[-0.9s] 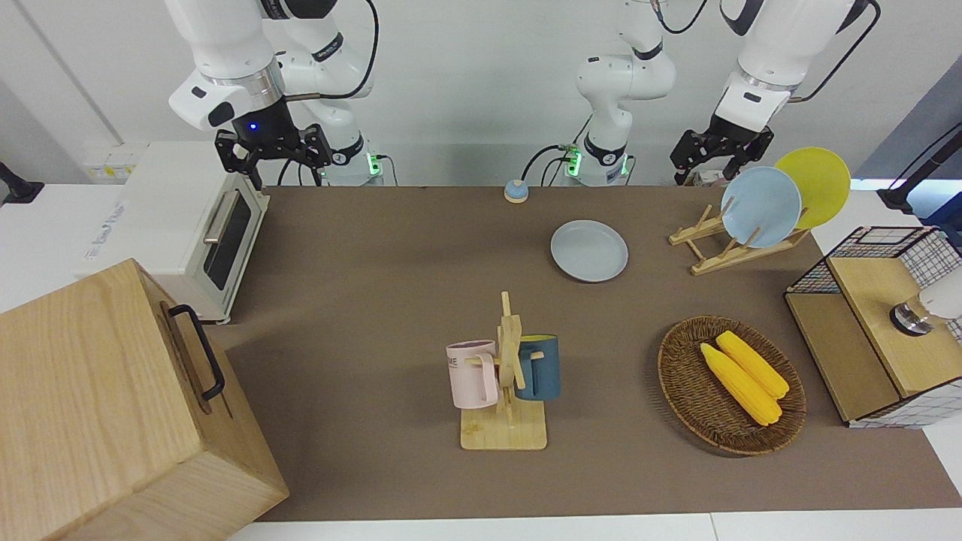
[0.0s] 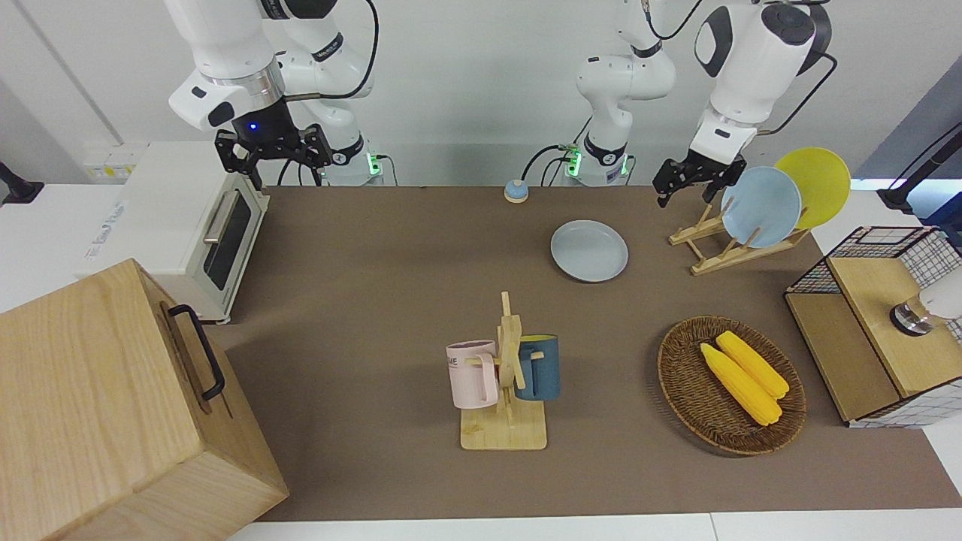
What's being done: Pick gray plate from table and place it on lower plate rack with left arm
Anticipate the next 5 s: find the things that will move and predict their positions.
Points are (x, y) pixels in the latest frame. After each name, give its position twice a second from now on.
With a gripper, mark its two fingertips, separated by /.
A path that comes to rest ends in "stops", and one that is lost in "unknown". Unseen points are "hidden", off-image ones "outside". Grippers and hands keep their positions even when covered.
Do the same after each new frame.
gray plate: (589, 251) (589, 251) (589, 251) (589, 251) (589, 251) (589, 252) (588, 252) (599, 247) (634, 232) (668, 217) (693, 208)
robot's left gripper: (663, 204)/(704, 199) (641, 225)/(678, 220) (626, 230)/(661, 225) (610, 240)/(643, 234) (608, 246)/(633, 241) (616, 247)/(620, 246) (618, 247)/(620, 246) (624, 248)/(625, 248) (663, 229)/(663, 229) (704, 193)/(705, 193) (729, 173)/(730, 173)

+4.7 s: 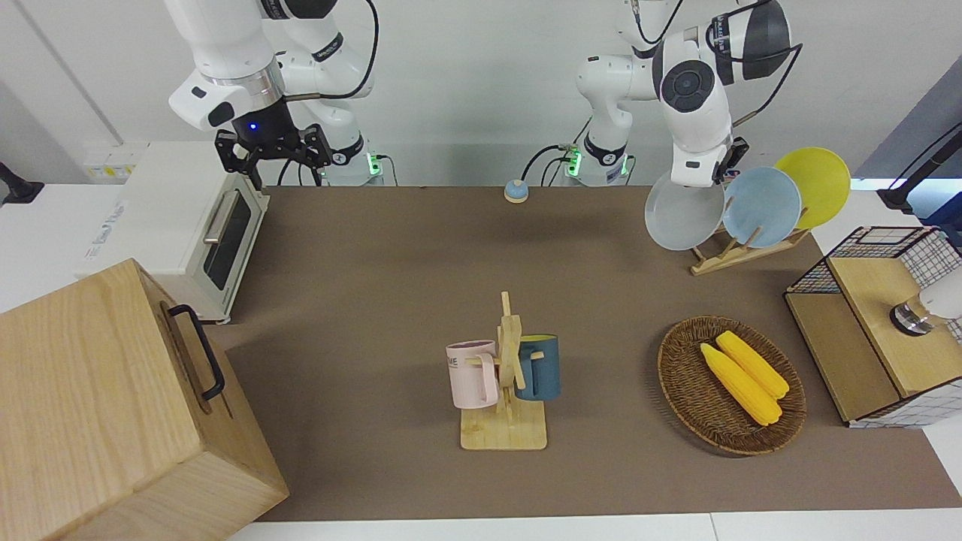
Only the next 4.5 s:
gray plate: (684, 210) (702, 206) (717, 205) (720, 222) (736, 227) (726, 232) (719, 232) stops
robot's left gripper: (717, 180)/(717, 179) (742, 170)/(743, 170) (754, 180)/(754, 180) (758, 196)/(759, 196) (770, 194)/(771, 194) (754, 201)/(754, 201) (747, 202)/(748, 201) (716, 215)/(744, 195) (690, 219)/(727, 194) (647, 216)/(684, 198)

